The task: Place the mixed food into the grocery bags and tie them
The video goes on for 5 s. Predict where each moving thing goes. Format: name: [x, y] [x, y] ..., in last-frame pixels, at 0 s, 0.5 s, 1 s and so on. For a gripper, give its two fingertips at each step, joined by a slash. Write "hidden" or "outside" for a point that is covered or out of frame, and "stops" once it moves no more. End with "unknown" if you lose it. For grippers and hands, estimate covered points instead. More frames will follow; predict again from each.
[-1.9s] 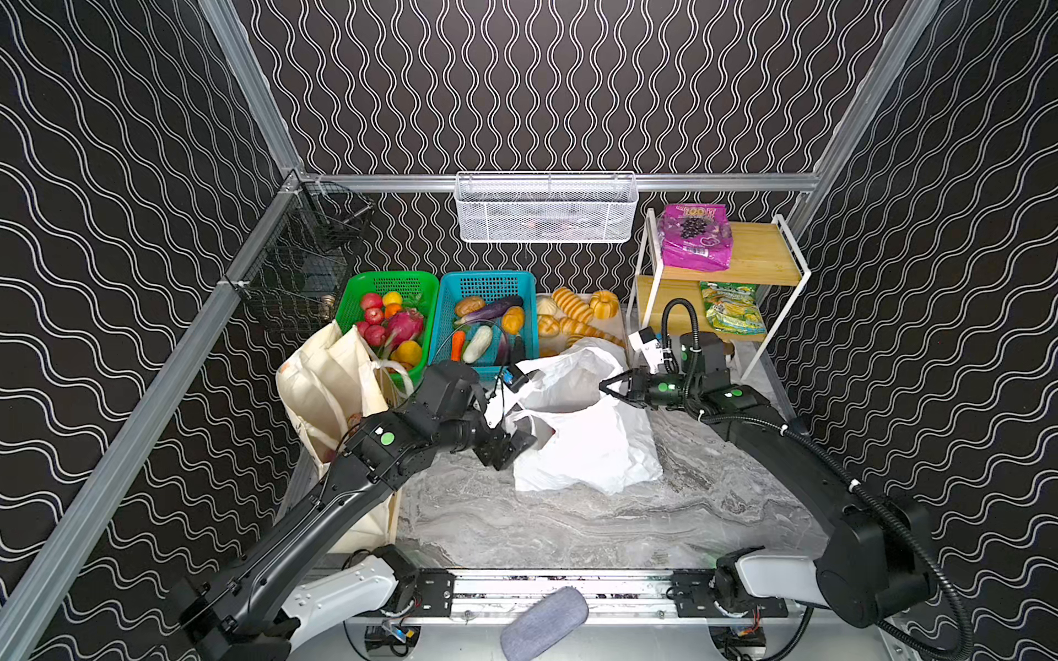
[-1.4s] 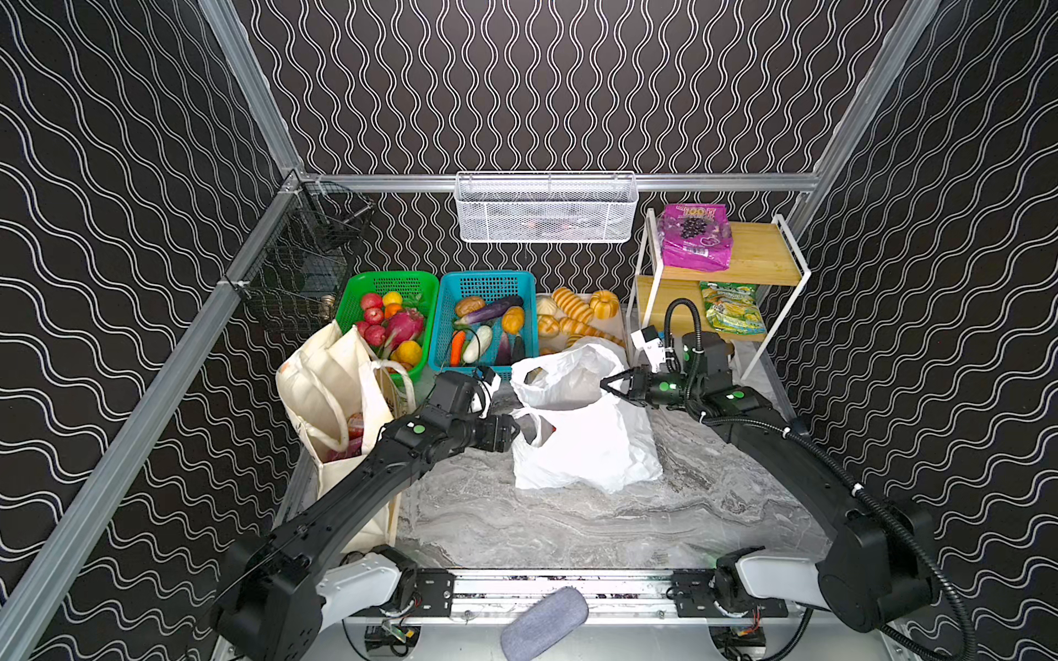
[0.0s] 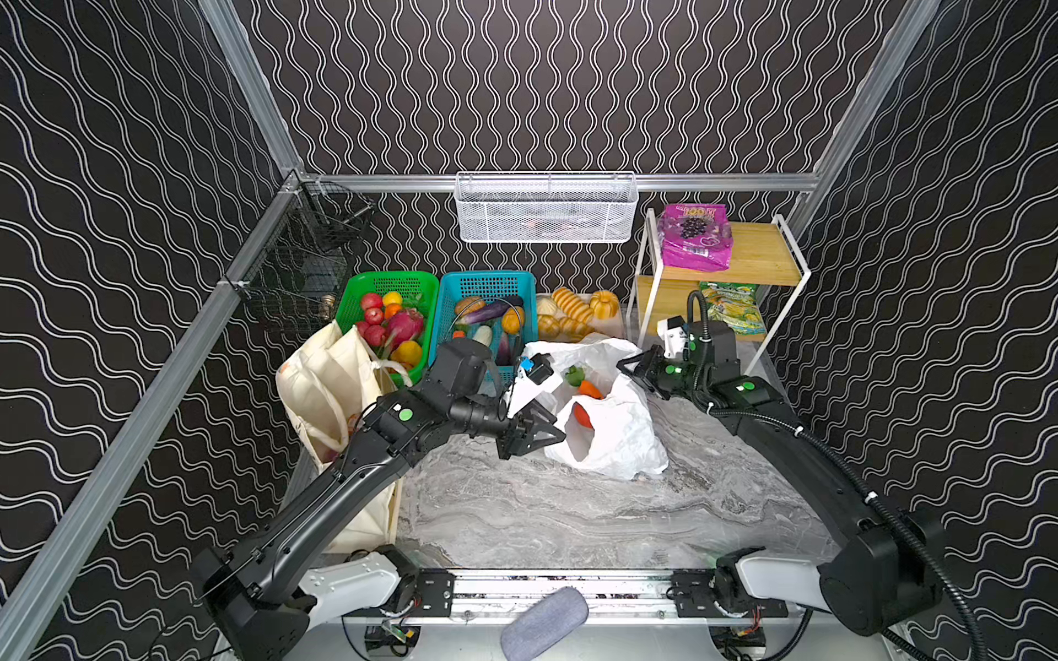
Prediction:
white radish with green leaves: [481, 339] [481, 339] [481, 339] [481, 339] [481, 339] [484, 312] [489, 279] [579, 350] [588, 357] [593, 374] hidden
robot's left gripper: [559, 425]/[564, 437] [555, 387]/[567, 426] [492, 299]/[520, 309] [480, 327]/[508, 331] [468, 348]/[494, 353] [474, 338]/[485, 341] [480, 320]/[492, 325] [555, 389]/[560, 403] [550, 374]/[556, 388] [549, 379]/[552, 393] [583, 382]/[587, 401]
robot's right gripper: [618, 364]/[618, 364] [632, 363]/[632, 363] [649, 359]/[649, 359] [636, 362]/[636, 362] [628, 353]/[628, 354] [627, 356]/[627, 357] [624, 357]/[625, 357] [627, 355]/[628, 355] [625, 357]/[625, 357] [621, 357]/[621, 357] [616, 359]/[617, 359]

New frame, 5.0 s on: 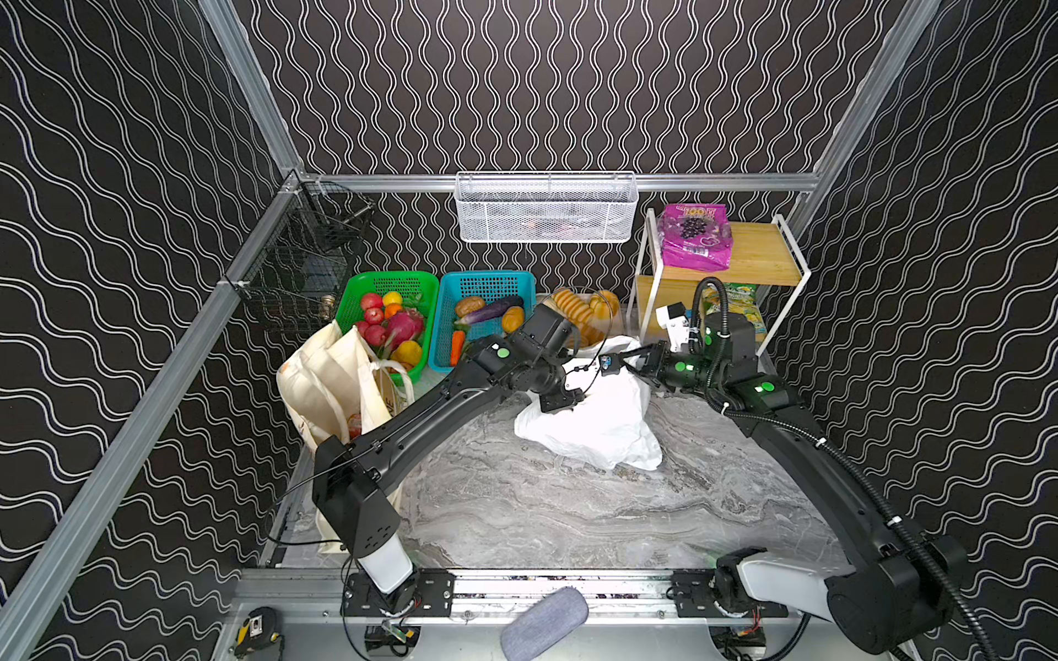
yellow-orange oval fruit: [512, 321] [512, 321] [512, 321] [512, 321] hidden [517, 317] [516, 282] [565, 342] [602, 375] [613, 385] [613, 393]
robot's left gripper: [581, 382]/[584, 399] [590, 360]/[603, 397] [516, 325]/[544, 350] [483, 317]/[512, 321] [493, 322]/[521, 322] [507, 326]/[527, 326] [505, 293]/[521, 295] [533, 329]/[545, 342] [591, 389]/[598, 405] [593, 372]/[604, 387] [596, 363]/[617, 397]
robot's right gripper: [616, 359]/[616, 359] [624, 367]/[624, 367] [644, 374]/[644, 374] [641, 372]/[642, 373] stops

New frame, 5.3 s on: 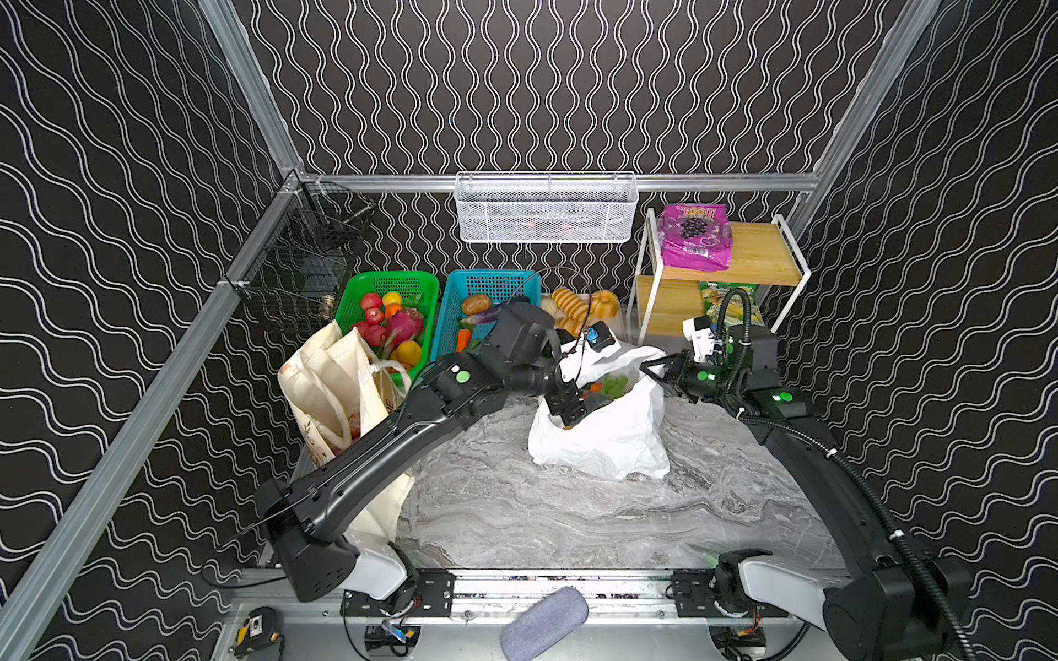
white plastic bag: [602, 415] [603, 415] [603, 415] [604, 413] [612, 415] [606, 429] [556, 427] [533, 419] [551, 416] [576, 418] [557, 425]
white radish with green leaves: [603, 400] [603, 400] [603, 400] [605, 400] [613, 418] [607, 453] [558, 451] [538, 446] [559, 449] [590, 450] [572, 445]
yellow-orange oval fruit: hidden [574, 421] [574, 421] [574, 422] [583, 431] [584, 447] [543, 445] [527, 438] [544, 440] [575, 448] hidden
red tomato: [582, 415] [582, 415] [582, 415] [582, 413] [586, 415] [578, 428] [543, 428] [531, 424] [543, 424] [562, 428] hidden
orange carrot with green top: [592, 393] [592, 395] [592, 397] [593, 394] [591, 399] [572, 416] [544, 414] [537, 407] [544, 409] [555, 416] hidden
robot's left gripper: [588, 355]/[610, 399] [535, 352]/[560, 391] [544, 358]/[563, 400] [562, 381]/[562, 381] [575, 355]/[576, 355] [567, 338]/[567, 338] [542, 322]/[542, 322] [556, 310]/[556, 310] [546, 305]/[546, 305] [537, 342]/[537, 342] [571, 354]/[571, 354]
robot's right gripper: [641, 366]/[641, 366] [641, 366]/[641, 366] [640, 367]/[640, 367] [641, 366]/[641, 366] [664, 357]/[682, 355] [676, 345]/[699, 342] [671, 346]/[692, 353] [589, 418]/[609, 419] [594, 416]/[594, 416] [603, 361]/[604, 360] [632, 359]/[658, 354]

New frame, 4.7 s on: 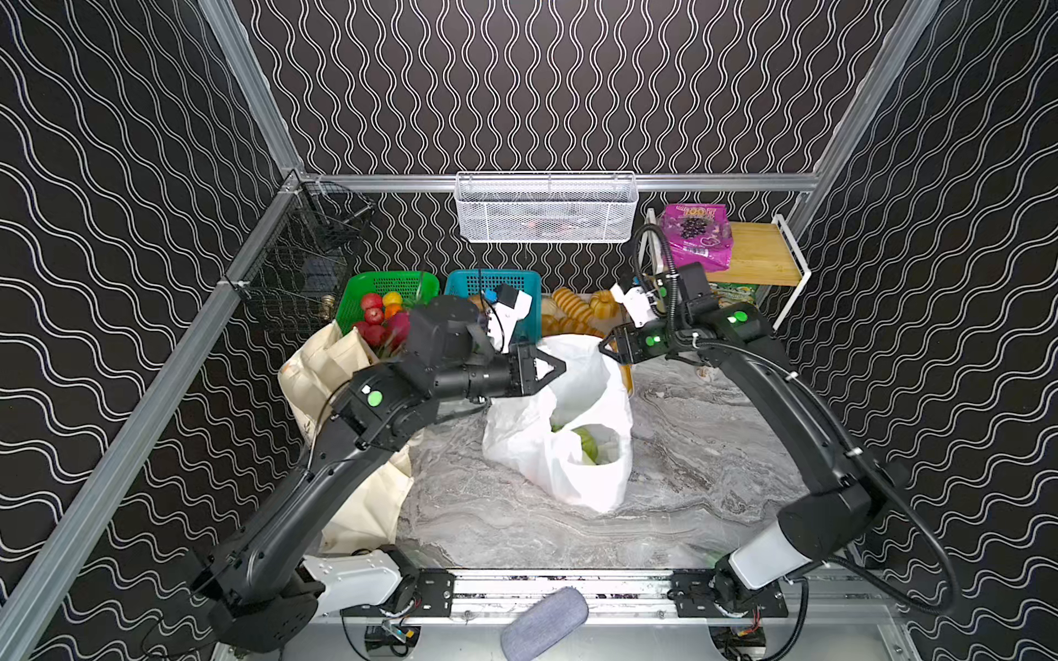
white plastic bag: [564, 423] [552, 427] [549, 423] [553, 413] [559, 410] [569, 417] [582, 419] [590, 419] stops
white radish with green leaves: [582, 446] [564, 444] [561, 433] [567, 423] [572, 421] hidden hidden hidden [608, 411] [605, 409] [598, 408]
robot's left gripper: [563, 365]/[563, 365] [580, 336]/[580, 335] [575, 328]/[575, 328] [576, 323]/[576, 323] [551, 311]/[551, 311] [514, 302]/[514, 302] [517, 356]/[517, 356] [528, 348]/[529, 348] [532, 344]/[532, 344] [543, 344]/[543, 344] [548, 348]/[548, 349]
robot's right gripper: [600, 349]/[616, 343] [594, 431]/[608, 421] [518, 512]/[535, 481] [492, 502]/[507, 469] [517, 467]/[517, 467] [642, 356]/[642, 356] [623, 357]/[623, 357] [623, 376]/[649, 350] [642, 353]/[678, 324] [650, 354]/[664, 334] [653, 332]/[654, 329]

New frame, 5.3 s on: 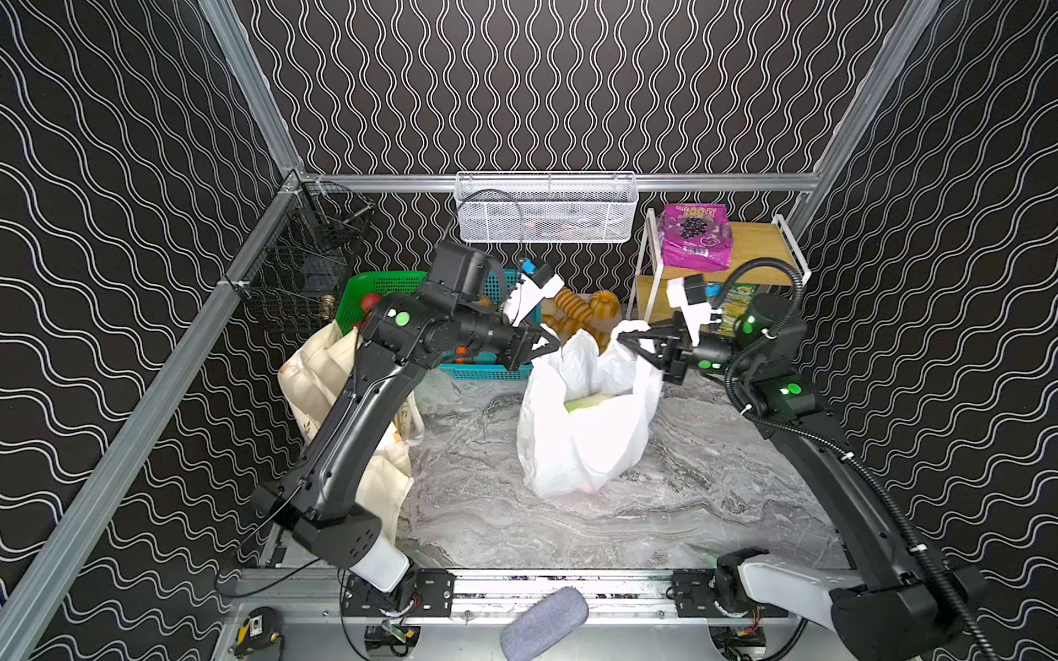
white plastic bag: [589, 411] [575, 423] [569, 442] [570, 448] [569, 449] [569, 449] [567, 445] [559, 433] stops
white radish with green leaves: [590, 408] [584, 420] [581, 431] [584, 433] [585, 433] [584, 435] [582, 435] [574, 428] stops
robot's left gripper: [559, 346]/[559, 346] [564, 355]/[564, 355] [556, 381]/[556, 381] [566, 362]/[569, 375] [571, 361]/[576, 378] [577, 369]/[577, 369] [576, 360]/[576, 361] [580, 356]/[580, 356] [587, 354]/[587, 354] [585, 347]/[585, 347] [570, 365]/[570, 369]
robot's right gripper: [619, 336]/[619, 335] [600, 344]/[601, 344] [578, 349]/[578, 349] [577, 368]/[577, 368] [576, 376]/[576, 375] [583, 392]/[584, 380] [605, 415]/[619, 378] [612, 400]/[612, 354] [591, 404]/[586, 357] [585, 385]/[585, 385] [597, 358]/[597, 358]

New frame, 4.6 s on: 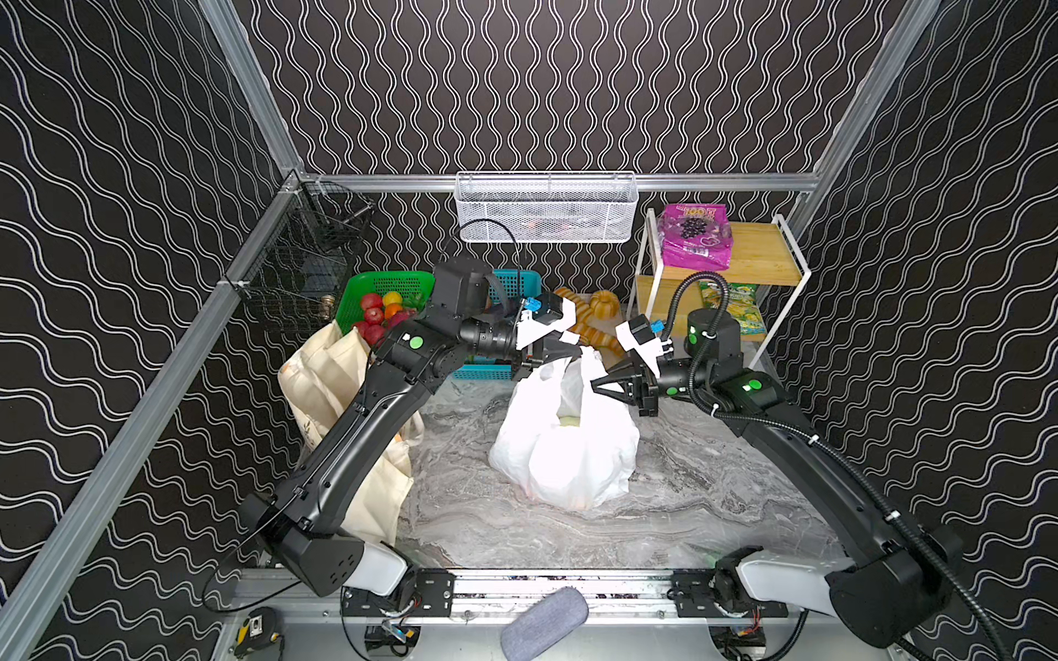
robot's left gripper: [582, 346]/[582, 350] [582, 377]/[582, 379] [591, 389]/[591, 390] [598, 382]/[598, 382] [603, 379]/[603, 379] [604, 374]/[604, 374] [603, 370]/[603, 389] [563, 339]/[572, 388] [566, 331]/[572, 359] [575, 335]/[576, 363] [574, 355]/[574, 362]
robot's right gripper: [587, 386]/[587, 384] [591, 348]/[592, 348] [572, 371]/[574, 367] [573, 398]/[575, 373] [569, 396]/[571, 368] [566, 388]/[566, 379] [567, 384]/[567, 383] stops

